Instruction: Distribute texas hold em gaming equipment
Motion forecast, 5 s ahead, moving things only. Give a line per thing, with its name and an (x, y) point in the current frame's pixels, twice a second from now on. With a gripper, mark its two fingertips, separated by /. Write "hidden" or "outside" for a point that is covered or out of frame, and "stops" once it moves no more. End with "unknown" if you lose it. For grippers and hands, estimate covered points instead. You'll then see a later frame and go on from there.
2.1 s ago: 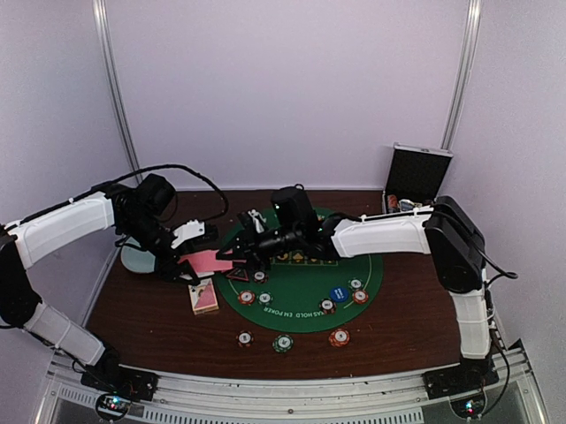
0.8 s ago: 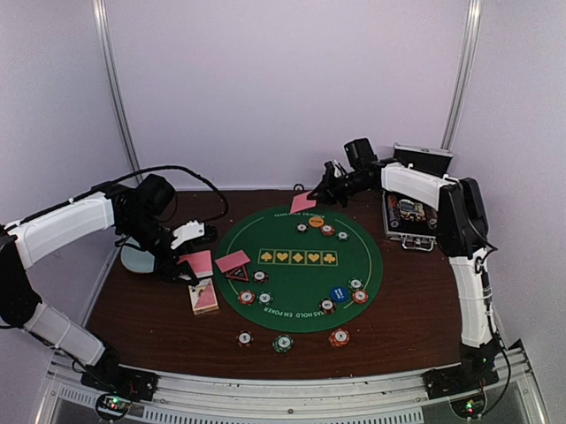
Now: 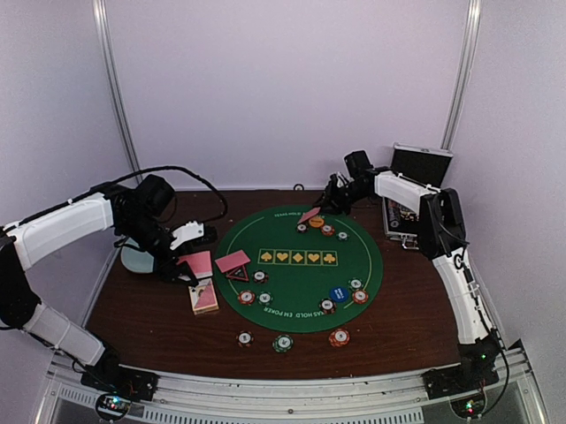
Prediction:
red-backed playing card: (195, 263) (195, 264) (195, 264) (195, 264) (196, 261) (196, 261) (196, 261) (199, 261) (203, 260) (208, 258) (228, 259)
robot's right gripper: (315, 206)/(319, 210) (323, 207)/(338, 215) (302, 197)/(321, 210) (241, 253)/(261, 266) (211, 259)/(230, 272) (200, 256)/(216, 271) (189, 258)/(204, 275) (197, 261)/(209, 275) (206, 259)/(214, 269) (213, 256)/(217, 261) (218, 257)/(218, 257)

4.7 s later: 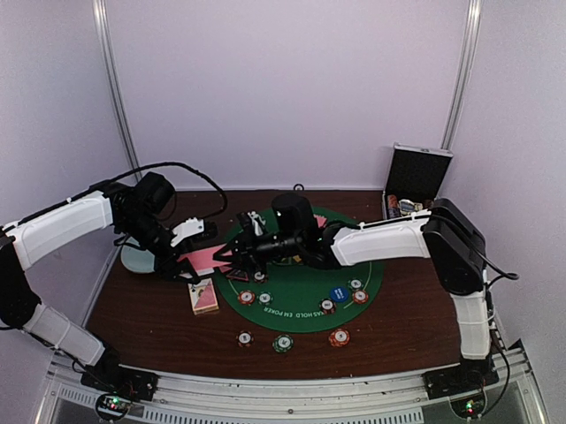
red-backed playing card: (210, 258) (245, 259) (291, 271) (309, 280) (318, 287) stops
robot's right gripper: (215, 257)/(217, 260) (231, 256)/(231, 256) (290, 269)/(290, 269) (319, 282)/(319, 282) (320, 285)/(326, 288) (326, 278)/(337, 281) (284, 253)/(304, 263) (216, 258)/(234, 274) (199, 254)/(215, 271) (188, 260)/(204, 277) (190, 262)/(203, 279)

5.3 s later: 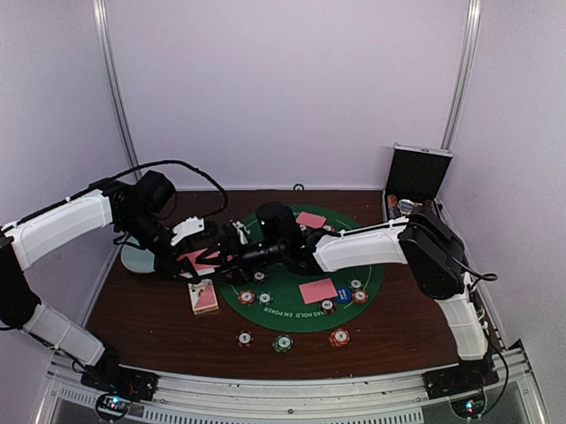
red-backed playing card: (200, 260) (204, 260) (204, 260) (207, 258) (217, 256) (241, 242) (242, 238) (234, 244) (235, 251) stops
robot's right gripper: (199, 262)/(209, 276) (203, 261)/(209, 270) (205, 260)/(214, 272) (215, 256)/(220, 262) (224, 257)/(224, 258) (254, 240)/(254, 240) (246, 241)/(246, 241) (240, 243)/(240, 243) (239, 245)/(248, 252) (249, 236)/(263, 243) (237, 239)/(255, 255)

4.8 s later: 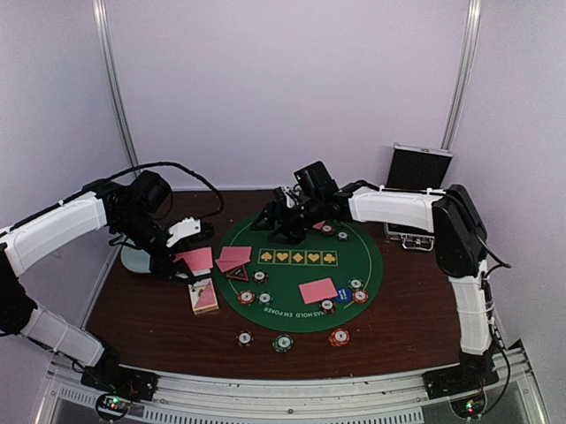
red-backed playing card: (195, 259) (195, 259) (195, 259) (195, 259) (197, 260) (202, 259) (212, 257) (211, 257) (205, 259) (214, 255) (215, 253)
robot's right gripper: (251, 229)/(267, 240) (218, 252)/(236, 268) (204, 256)/(220, 274) (190, 255)/(204, 273) (196, 261)/(207, 277) (207, 259)/(213, 268) (218, 257)/(220, 261) (217, 255)/(221, 262) (205, 255)/(214, 266) (217, 252)/(231, 264) (224, 251)/(230, 257)

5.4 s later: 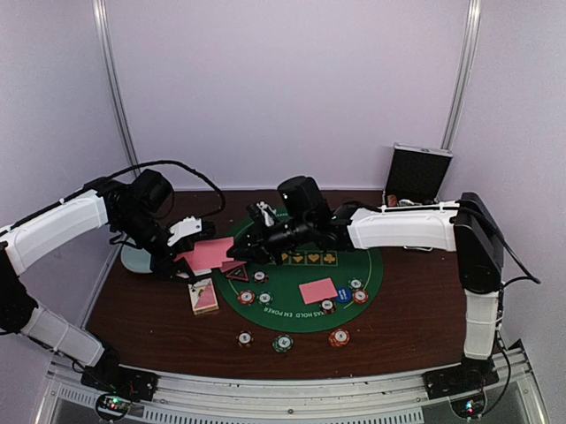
red-backed playing card: (214, 252) (216, 242) (246, 223) (286, 208) (303, 206) (308, 211) (313, 216) (313, 219) (312, 221) (312, 221) hidden
robot's right gripper: (229, 254)/(230, 256) (227, 245)/(227, 245) (255, 227)/(255, 227) (305, 203)/(305, 203) (313, 210)/(313, 210) (319, 210)/(319, 210) (321, 213)/(324, 217) (324, 216)/(336, 227) (286, 221)/(304, 235) (231, 252)/(248, 264) (241, 260)/(243, 260)

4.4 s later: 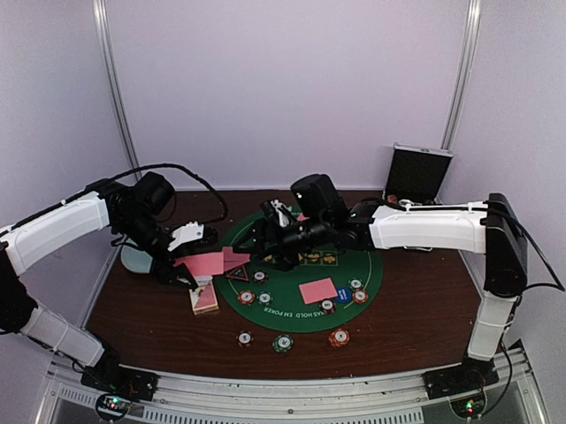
robot's right gripper: (234, 250)/(252, 264) (240, 261)/(243, 262) (234, 266)/(234, 266) (223, 266)/(223, 266) (214, 268)/(214, 268) (216, 273)/(216, 273) (226, 272)/(226, 272) (213, 268)/(213, 268) (234, 277)/(239, 279) (224, 250)/(241, 264) (205, 259)/(222, 273)

